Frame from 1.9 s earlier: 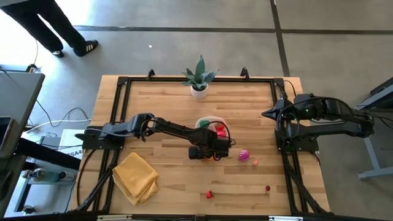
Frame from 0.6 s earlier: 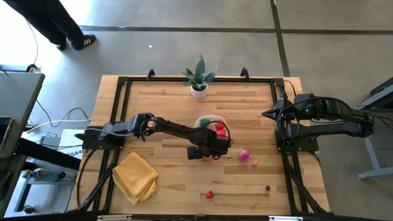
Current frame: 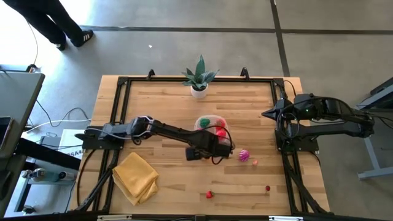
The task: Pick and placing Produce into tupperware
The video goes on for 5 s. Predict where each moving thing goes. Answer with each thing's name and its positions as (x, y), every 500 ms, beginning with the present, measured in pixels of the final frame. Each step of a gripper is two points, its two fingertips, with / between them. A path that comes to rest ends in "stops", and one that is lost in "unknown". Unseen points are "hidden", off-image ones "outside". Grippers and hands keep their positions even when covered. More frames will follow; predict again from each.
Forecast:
robot's left gripper: (204, 155)/(212, 154) (206, 130)/(215, 130) (205, 129)/(214, 129) (205, 128)/(213, 129) (194, 136)/(202, 140) (187, 156)/(194, 162) (180, 171)/(187, 179) (193, 181)/(199, 190) (216, 197)/(218, 207) (208, 189)/(211, 198) (208, 189)/(212, 198)

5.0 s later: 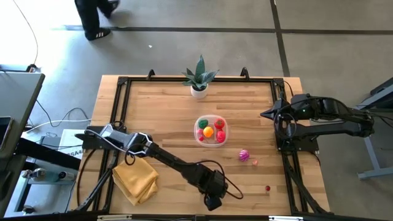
robot's left gripper: (208, 189)/(212, 198) (208, 190)/(212, 199) (208, 191)/(212, 200) (205, 191)/(208, 199) (205, 191)/(208, 197) (205, 191)/(208, 197) (206, 189)/(208, 195) (215, 150)/(218, 156) (212, 127)/(215, 132) (211, 135)/(213, 140) (208, 136)/(210, 141)

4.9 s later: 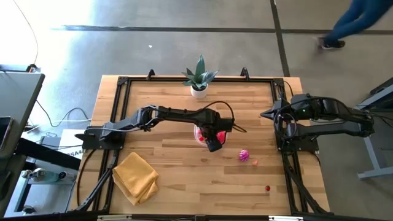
robot's left gripper: (208, 136)/(210, 141) (207, 136)/(209, 141) (207, 137)/(209, 142) (205, 137)/(207, 142) (204, 137)/(207, 143) (203, 136)/(208, 145) (209, 128)/(213, 136) (211, 115)/(215, 125) (223, 137)/(224, 147) (193, 118)/(195, 127) (175, 124)/(177, 133)

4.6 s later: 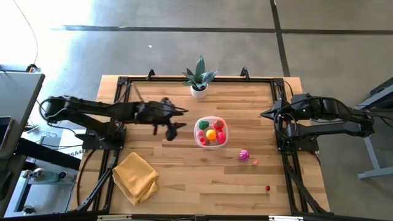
robot's left gripper: (186, 116)/(188, 125) (175, 126)/(176, 134) (167, 124)/(168, 133) stops
robot's right gripper: (260, 115)/(260, 115) (260, 115)/(260, 115) (260, 115)/(260, 115) (260, 115)/(260, 115) (260, 115)/(260, 115) (260, 113)/(260, 113) (259, 111)/(259, 111) (252, 117)/(252, 116) (248, 133)/(249, 130) (251, 148)/(254, 143) (246, 158)/(250, 151)

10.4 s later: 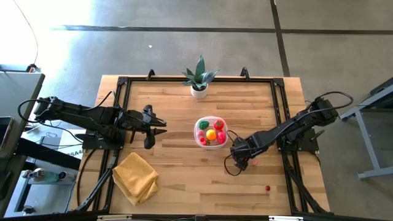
robot's right gripper: (241, 163)/(248, 151) (242, 162)/(249, 151) (241, 163)/(248, 152) (242, 162)/(248, 152) (242, 162)/(248, 152) (242, 161)/(247, 153) (242, 161)/(247, 153) (242, 161)/(247, 153) (235, 156)/(239, 149) (217, 134)/(221, 126) (206, 128)/(209, 119)

